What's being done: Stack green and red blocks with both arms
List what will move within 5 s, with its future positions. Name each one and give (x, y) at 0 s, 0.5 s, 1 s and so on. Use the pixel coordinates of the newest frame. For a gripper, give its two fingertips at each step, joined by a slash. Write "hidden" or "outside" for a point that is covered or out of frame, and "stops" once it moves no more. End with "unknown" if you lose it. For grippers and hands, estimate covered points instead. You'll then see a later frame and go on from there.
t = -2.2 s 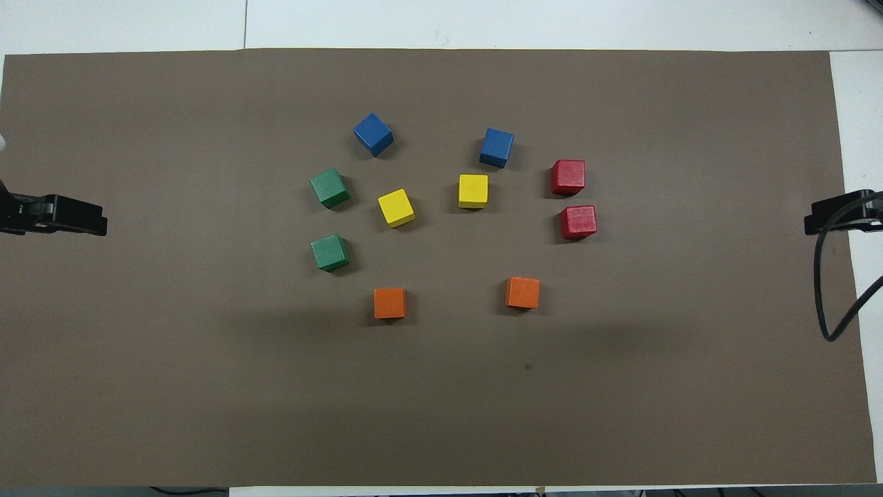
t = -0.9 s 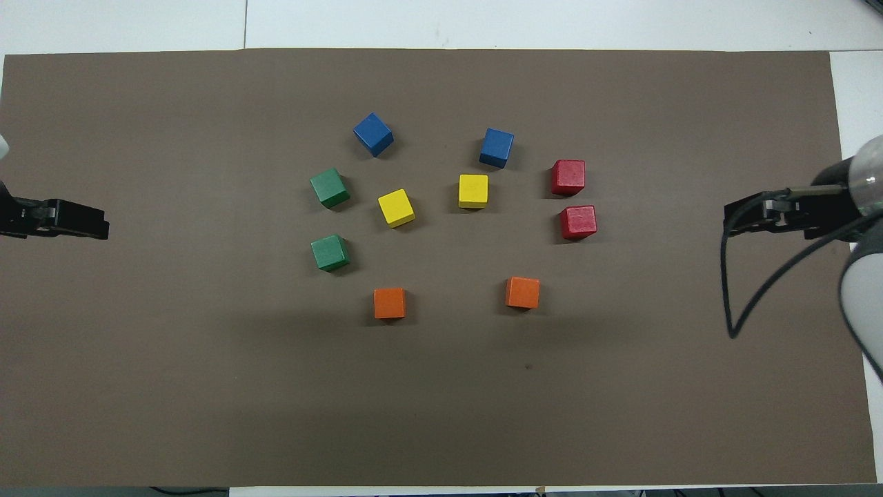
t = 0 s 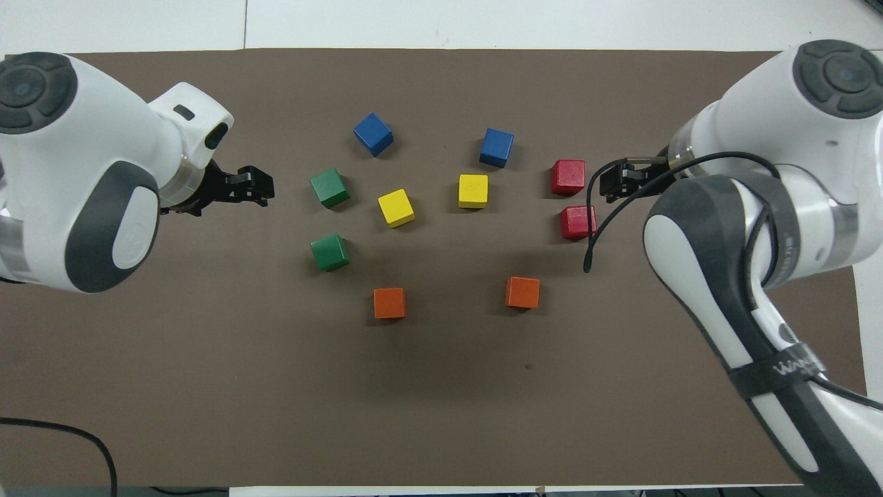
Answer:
green block: (330, 253) (330, 253) (330, 253) (330, 253) (330, 253) (330, 253) (330, 253) (328, 252) (257, 231) (186, 211) (167, 207)
red block: (578, 222) (578, 222) (578, 222) (578, 222) (578, 222) (578, 222) (582, 224) (635, 207) (693, 199) (700, 206) (699, 210)
robot's left gripper: (260, 198)/(199, 207) (303, 209)/(249, 224) (327, 220)/(276, 236) (351, 229)/(304, 247) (350, 233)/(303, 251) (351, 239)/(305, 257) (352, 241)/(307, 259) (345, 247)/(318, 258) (281, 228)/(252, 234) (189, 210)/(159, 212) (182, 206)/(153, 206)
robot's right gripper: (670, 199)/(611, 195) (639, 216)/(584, 213) (629, 221)/(576, 219) (620, 221)/(570, 218) (607, 219)/(558, 217) (602, 219)/(554, 218) (593, 222)/(566, 221) (645, 202)/(614, 201) (720, 194)/(690, 195) (716, 204)/(687, 206) (713, 209)/(685, 211)

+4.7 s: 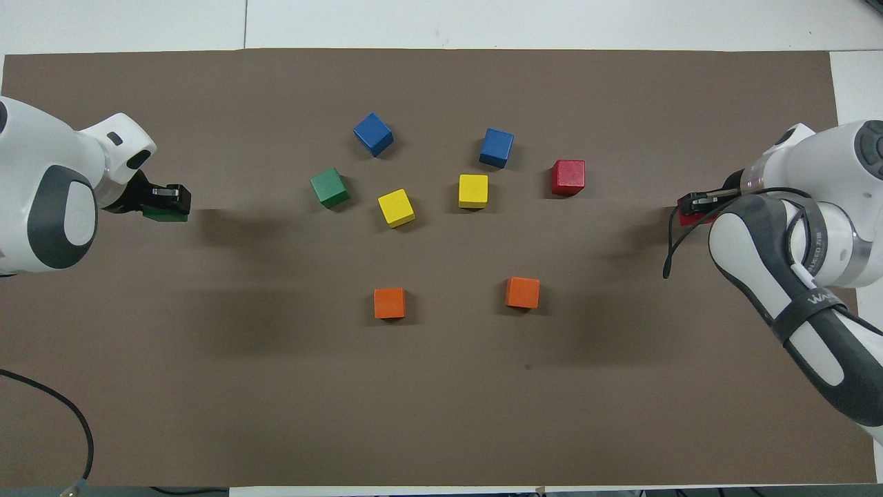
robot's left gripper: (182, 206)/(152, 206) (181, 207)/(153, 206) (185, 210)/(157, 210) (190, 215)/(163, 218) (194, 214)/(157, 217) (199, 187)/(150, 195) (286, 160)/(239, 180) (340, 161)/(294, 182) (341, 162)/(295, 182) (346, 172)/(302, 192) (347, 168)/(304, 188)
robot's right gripper: (714, 206)/(686, 208) (716, 208)/(687, 210) (717, 210)/(689, 212) (715, 212)/(688, 214) (714, 212)/(686, 214) (724, 208)/(680, 212) (735, 166)/(682, 171) (654, 150)/(598, 156) (624, 147)/(572, 149) (603, 144)/(552, 143) (598, 143)/(548, 141)

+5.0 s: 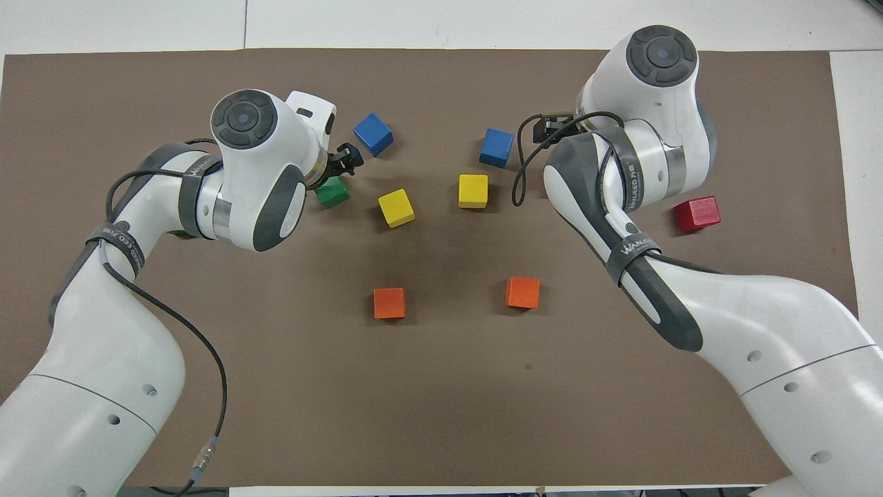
green block: (330, 188) (330, 188) (328, 188) (281, 186) (194, 188) (152, 200) (154, 205) (156, 210) stops
red block: hidden hidden hidden hidden hidden (703, 168) (706, 191) (712, 205) stops
robot's left gripper: (347, 168)/(304, 189) (346, 171)/(303, 191) (348, 177)/(312, 195) (320, 179)/(292, 188) (194, 185)/(163, 189) (170, 198)/(139, 198) (169, 204)/(139, 205) (170, 207)/(140, 210) (172, 207)/(143, 212) (181, 206)/(133, 213) (173, 201)/(121, 208)
robot's right gripper: (598, 144)/(548, 142) (593, 155)/(546, 153) (589, 165)/(544, 164) (579, 166)/(551, 165) (618, 156)/(589, 155) (722, 153)/(689, 152) (722, 179)/(691, 179) (729, 191)/(698, 191) (725, 198)/(695, 199) (727, 202)/(697, 204) (730, 203)/(700, 204)

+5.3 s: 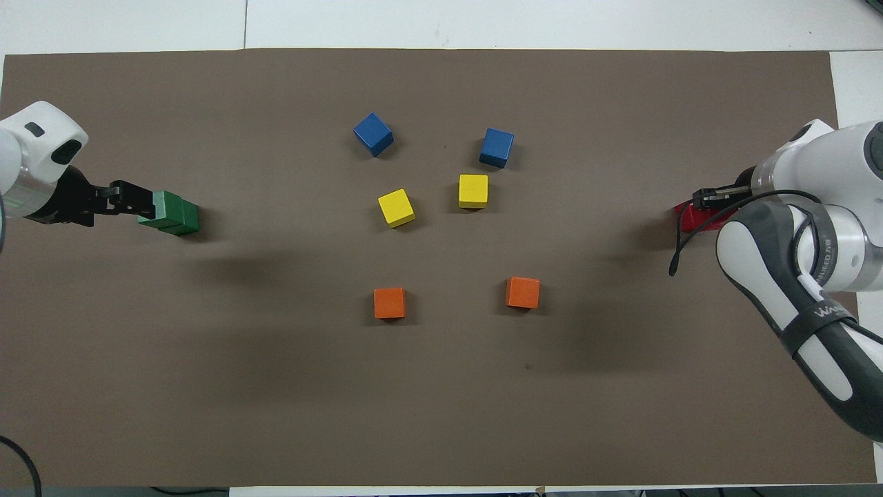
robot's left gripper: (147, 210)/(89, 218) (117, 228)/(50, 235) (132, 229)/(64, 233) (135, 222)/(66, 224) (140, 225)/(72, 228) (124, 220)/(53, 223) stops
robot's right gripper: (730, 201)/(700, 203) (729, 202)/(699, 204) (729, 202)/(698, 204) (728, 202)/(698, 204) (730, 198)/(697, 200) (737, 197)/(694, 199) (750, 176)/(699, 180) (830, 187)/(756, 193) (858, 207)/(780, 212) (877, 219)/(799, 219) (881, 222)/(803, 222)

